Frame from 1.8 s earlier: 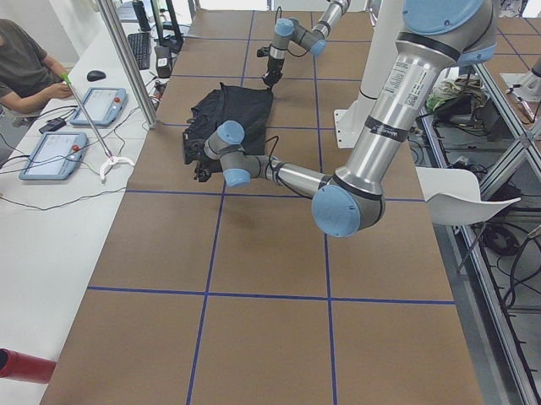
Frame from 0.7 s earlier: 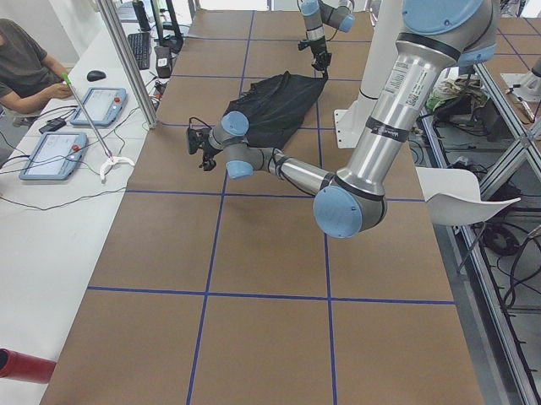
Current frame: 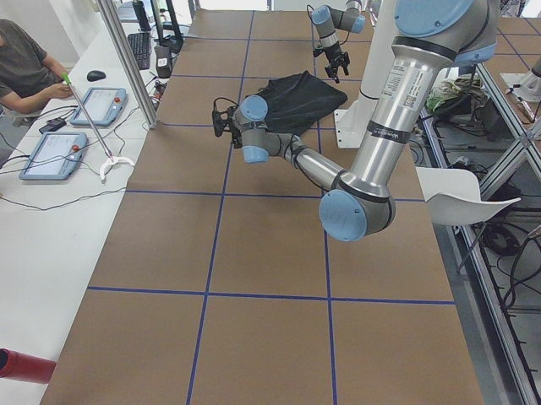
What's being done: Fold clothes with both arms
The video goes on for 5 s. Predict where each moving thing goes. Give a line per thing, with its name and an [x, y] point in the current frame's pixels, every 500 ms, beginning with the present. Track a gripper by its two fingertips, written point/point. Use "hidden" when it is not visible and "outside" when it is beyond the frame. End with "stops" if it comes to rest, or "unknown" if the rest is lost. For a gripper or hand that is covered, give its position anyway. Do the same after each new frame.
black T-shirt: [289, 110] [288, 110] [288, 110] [287, 111] [287, 111] [287, 111] [278, 113] [269, 115] [262, 118] [254, 120] [251, 121]
robot's left gripper: [233, 142]/[230, 121] [268, 142]/[263, 122] [287, 149]/[281, 133] [287, 149]/[283, 136] [284, 149]/[281, 139] [279, 146]/[279, 145] [253, 144]/[253, 144] [208, 131]/[208, 131] [192, 127]/[191, 121] [201, 131]/[201, 112] [214, 139]/[214, 119]
robot's right gripper: [339, 83]/[347, 76] [301, 73]/[314, 68] [279, 68]/[293, 65] [277, 67]/[291, 64] [277, 68]/[290, 64] [276, 67]/[289, 64] [274, 66]/[288, 63] [272, 63]/[286, 61] [270, 64]/[284, 61] [275, 78]/[288, 75] [290, 95]/[294, 90]

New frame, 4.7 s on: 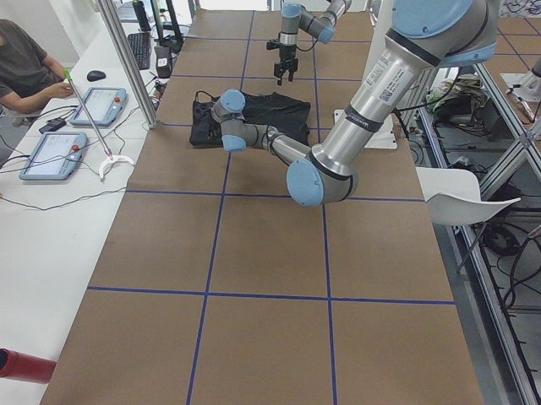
robot's left gripper: [208, 135]/[207, 116] [216, 141]/[215, 121] [217, 144]/[216, 123] [218, 147]/[217, 126] stops
robot's right gripper: [280, 85]/[291, 81] [294, 99]/[296, 93] [300, 104]/[298, 98] [300, 109]/[297, 102] [300, 109]/[298, 103] [297, 103]/[297, 103] [304, 99]/[303, 99] [308, 98]/[307, 96] [305, 100]/[302, 88] [294, 105]/[292, 95] [291, 105]/[289, 99]

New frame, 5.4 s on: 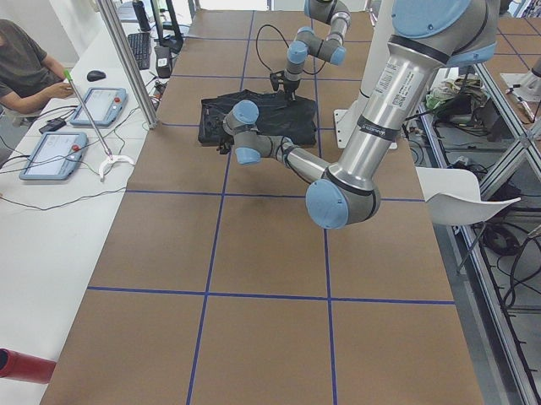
robot's right gripper: [290, 106]/[288, 100] [289, 107]/[287, 101] [286, 103]/[286, 103] [287, 98]/[287, 98] [291, 97]/[291, 96] [286, 99]/[286, 87] [265, 101]/[265, 87] [258, 107]/[258, 93] [257, 100]/[256, 87] [258, 83]/[256, 70] [255, 82]/[257, 70]

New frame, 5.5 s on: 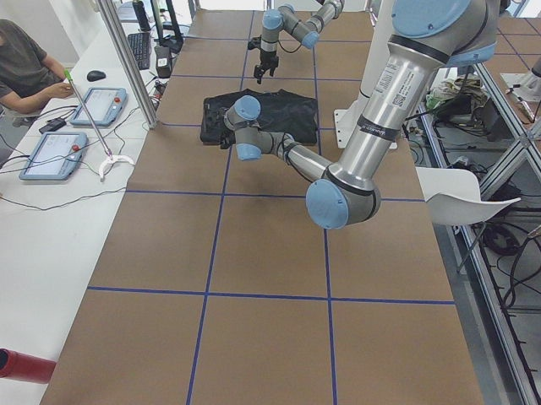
robot's left gripper: [219, 143]/[218, 123] [221, 133]/[221, 112] [228, 120]/[229, 98] [230, 119]/[231, 98] [230, 121]/[231, 99] [230, 122]/[231, 100] [231, 123]/[231, 101] [231, 124]/[231, 102] [234, 124]/[233, 102] [266, 130]/[261, 109] [311, 145]/[303, 127]
robot's right gripper: [261, 83]/[272, 76] [277, 87]/[291, 84] [297, 95]/[311, 91] [303, 98]/[316, 94] [303, 99]/[315, 95] [302, 100]/[313, 96] [302, 101]/[311, 98] [304, 100]/[306, 100] [303, 98]/[304, 98] stops

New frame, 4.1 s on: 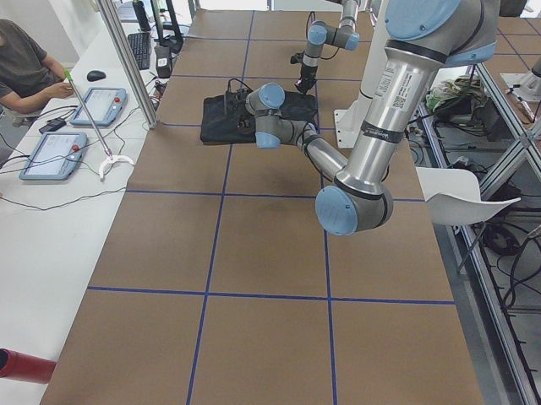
robot's left gripper: [238, 124]/[237, 102] [278, 133]/[272, 113] [319, 147]/[310, 130] [320, 145]/[312, 129] [314, 146]/[307, 131] [313, 144]/[306, 130] [311, 141]/[306, 132] [309, 134]/[308, 133] [310, 131]/[310, 130] [314, 117]/[314, 115] [278, 107]/[278, 106]
robot's right gripper: [303, 97]/[304, 97] [304, 96]/[304, 96] [305, 95]/[306, 95] [306, 95]/[306, 95] [305, 95]/[306, 95] [305, 95]/[306, 95] [305, 95]/[306, 95] [305, 96]/[306, 95] [305, 94]/[305, 93] [306, 80]/[307, 79] [277, 72]/[278, 72]

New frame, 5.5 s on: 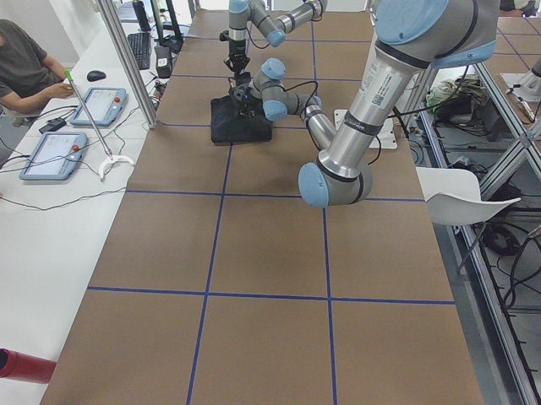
robot's left gripper: [239, 114]/[238, 113] [207, 130]/[204, 124] [198, 132]/[193, 114] [204, 144]/[206, 125] [207, 184]/[219, 167] [200, 237]/[220, 221] [200, 256]/[219, 236] [206, 258]/[222, 234] [220, 256]/[233, 231] [221, 256]/[234, 231] [220, 251]/[233, 227]
robot's right gripper: [238, 79]/[239, 79] [211, 88]/[216, 86] [201, 85]/[214, 80] [212, 71]/[223, 65] [232, 42]/[236, 35] [249, 22]/[249, 14] [255, 16]/[254, 8] [258, 16]/[257, 8] stops

